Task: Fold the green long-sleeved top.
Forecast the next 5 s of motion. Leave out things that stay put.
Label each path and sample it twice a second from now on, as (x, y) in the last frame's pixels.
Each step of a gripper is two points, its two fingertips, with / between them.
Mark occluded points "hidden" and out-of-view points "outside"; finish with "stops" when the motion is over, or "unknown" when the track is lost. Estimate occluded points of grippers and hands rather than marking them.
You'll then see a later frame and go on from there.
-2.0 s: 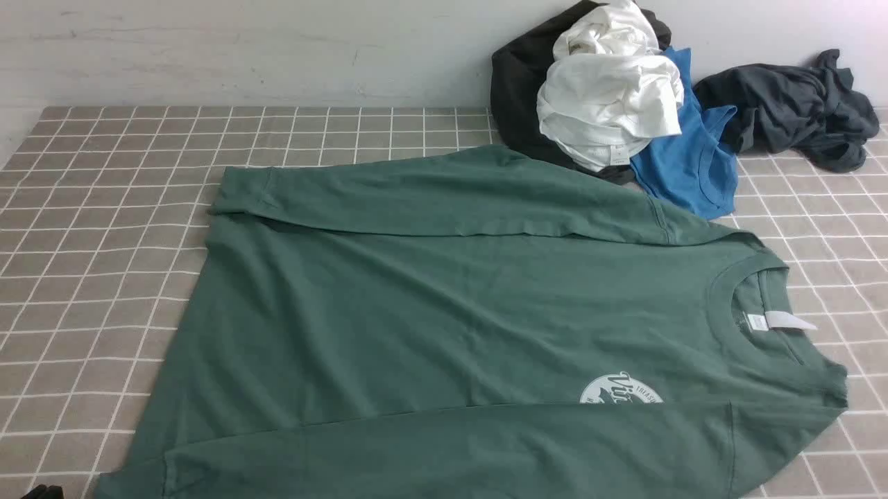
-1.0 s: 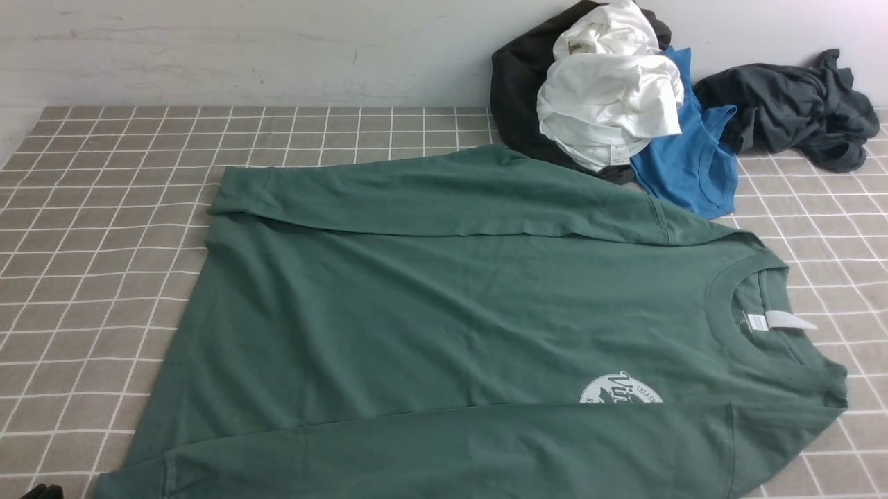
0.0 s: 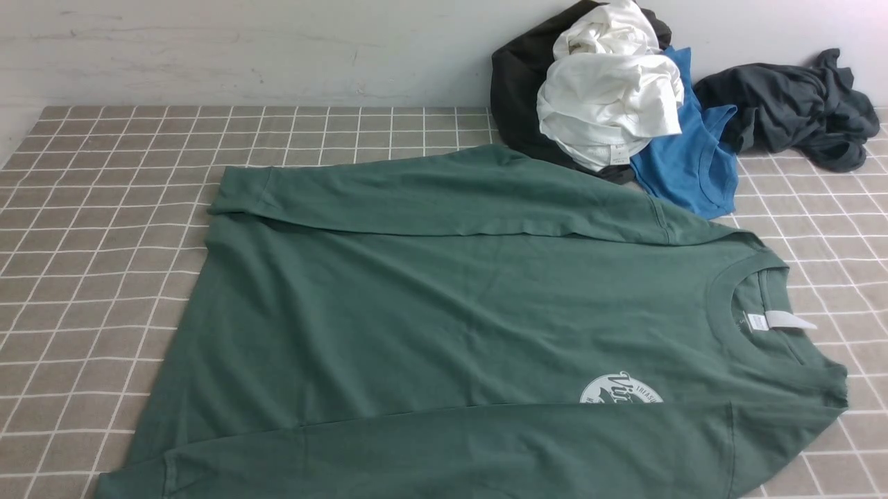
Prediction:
robot's left gripper: outside (72, 338)/(72, 338) (77, 465)/(135, 459) (109, 478)/(124, 475) (110, 273)/(111, 273) (164, 263)/(185, 262) (204, 194)/(237, 189) (215, 180)/(217, 179) (222, 222)/(224, 222) (166, 344)/(185, 349) (129, 481)/outside
robot's right gripper: outside outside (761, 431)/(761, 431) (731, 400)/(731, 400) (730, 400)/(730, 400) (727, 399)/(727, 399) (727, 407)/(728, 406) (726, 406)/(727, 406) (727, 408)/(727, 408) (721, 409)/(721, 409) (711, 426)/(712, 426)

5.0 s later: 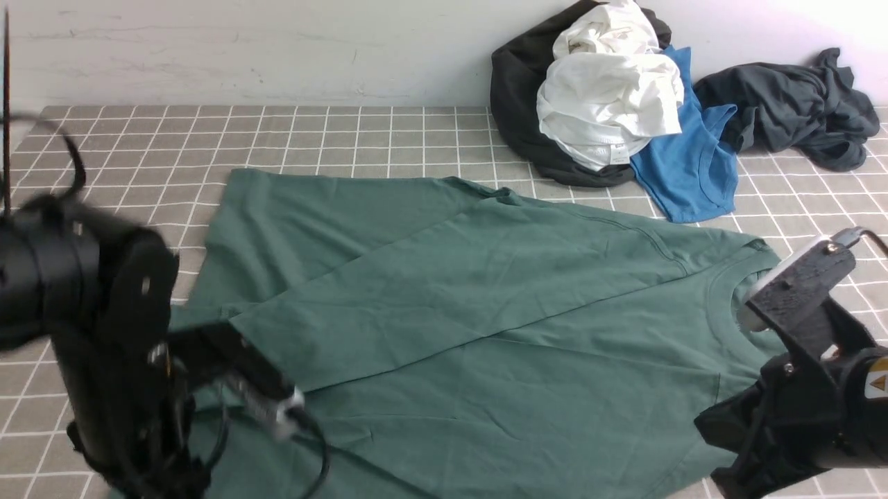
green long-sleeved top: (455, 349) (455, 349) (460, 344) (461, 341) (461, 316) (463, 271) (466, 256) stops
robot's left gripper: (129, 481)/outside outside (141, 472)/(142, 473) (143, 467)/(144, 468) (142, 377)/(142, 377) (226, 172)/(227, 172) (242, 169)/(262, 175) (233, 154)/(257, 159) (263, 103)/(267, 104) (102, 52)/(107, 54) (32, 476)/(37, 478)
robot's right gripper: (711, 426)/(712, 426) (675, 455)/(676, 455) (688, 465)/(691, 453) (736, 480)/(727, 439) (721, 405)/(722, 404) (672, 233)/(672, 232) (639, 211)/(653, 199) (541, 208)/(544, 205) (536, 146)/(537, 146) (726, 167)/(734, 165) (759, 259)/(810, 261)

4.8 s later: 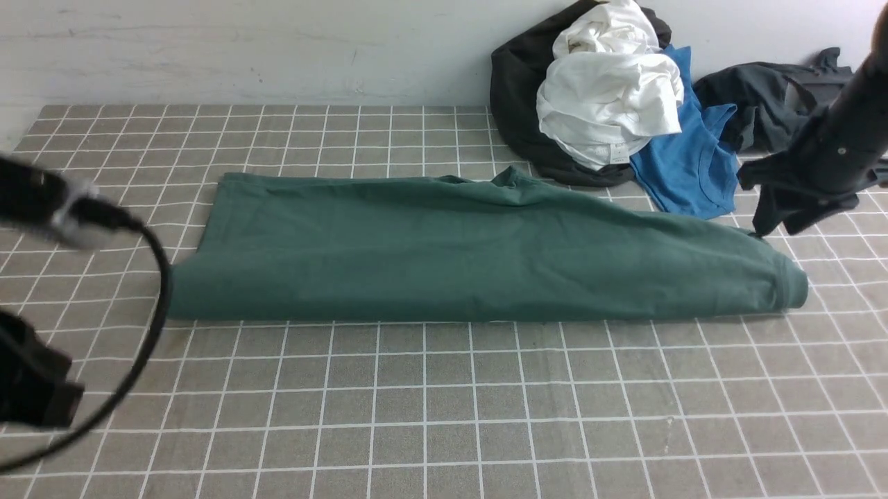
green long-sleeved top: (466, 255) (481, 254) (497, 252) (524, 255) (489, 256) (453, 258) (445, 258) stops
robot's left gripper: (44, 350)/(49, 352) (51, 457)/(56, 458) (64, 421)/(68, 423) (93, 381)/(97, 383) (98, 393)/(102, 394) (107, 396)/(112, 397) (60, 355)/(65, 357) (30, 382)/(36, 384) (67, 394)/(72, 396) stops
robot's right gripper: (758, 227)/(783, 226) (750, 294)/(792, 300) (798, 258)/(802, 258) (716, 133)/(720, 133) (352, 232)/(355, 231) (308, 201)/(338, 195) (298, 290)/(299, 290) (423, 200)/(423, 200) (444, 238)/(444, 237) (587, 154)/(587, 154) (686, 498)/(687, 498)

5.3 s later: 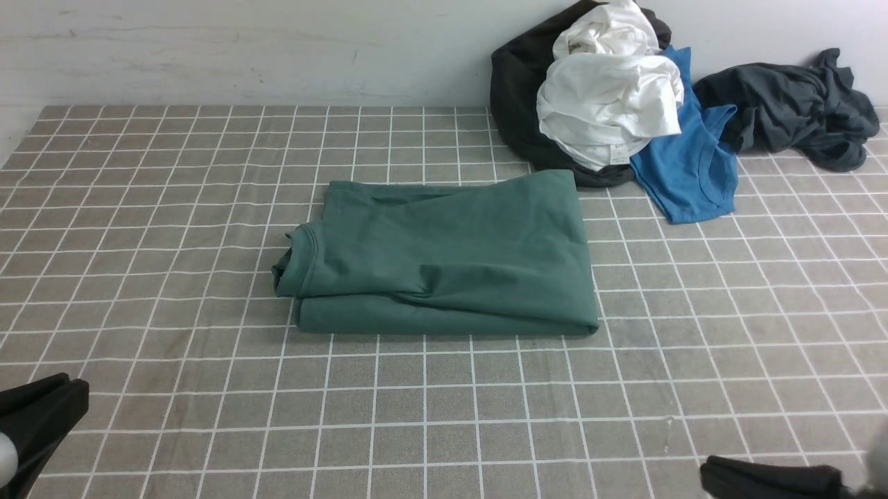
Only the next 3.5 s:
robot's left gripper: (67, 394)/(73, 396) (67, 394)/(73, 396) (67, 393)/(73, 395) (64, 413)/(69, 416) (58, 493)/(63, 495) outside stops
robot's right gripper: (714, 470)/(715, 469) outside outside stops

